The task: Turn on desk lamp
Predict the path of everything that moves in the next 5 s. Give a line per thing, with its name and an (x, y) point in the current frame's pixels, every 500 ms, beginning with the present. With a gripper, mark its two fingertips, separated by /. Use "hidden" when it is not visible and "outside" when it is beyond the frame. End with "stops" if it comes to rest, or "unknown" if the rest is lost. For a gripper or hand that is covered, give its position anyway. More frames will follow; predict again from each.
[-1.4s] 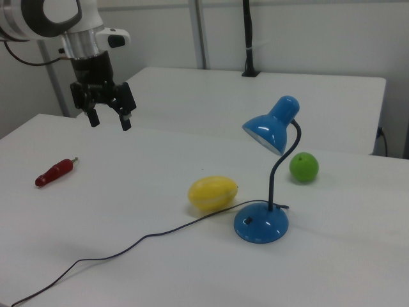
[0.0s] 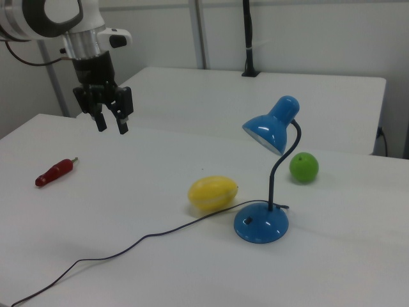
gripper: (131, 133)/(111, 131) (122, 134)/(122, 134) (131, 143)/(131, 143) (164, 179)/(164, 179) (199, 204)/(199, 204) (228, 209)/(228, 209) (250, 216)/(250, 216) (254, 215)/(254, 215) (257, 220)/(257, 220) (259, 217)/(259, 217) (260, 218)/(260, 218)

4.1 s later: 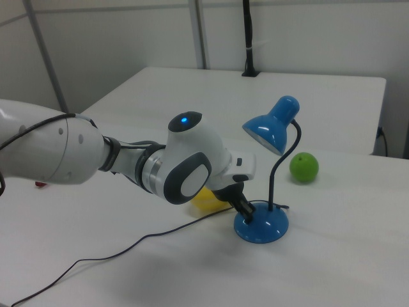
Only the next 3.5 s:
gripper: (257, 219)/(257, 219) (259, 217)/(259, 217) (260, 218)/(260, 218) (261, 217)/(261, 217) (243, 208)/(243, 207) (188, 187)/(188, 186) (142, 156)/(142, 156) (117, 138)/(115, 138)

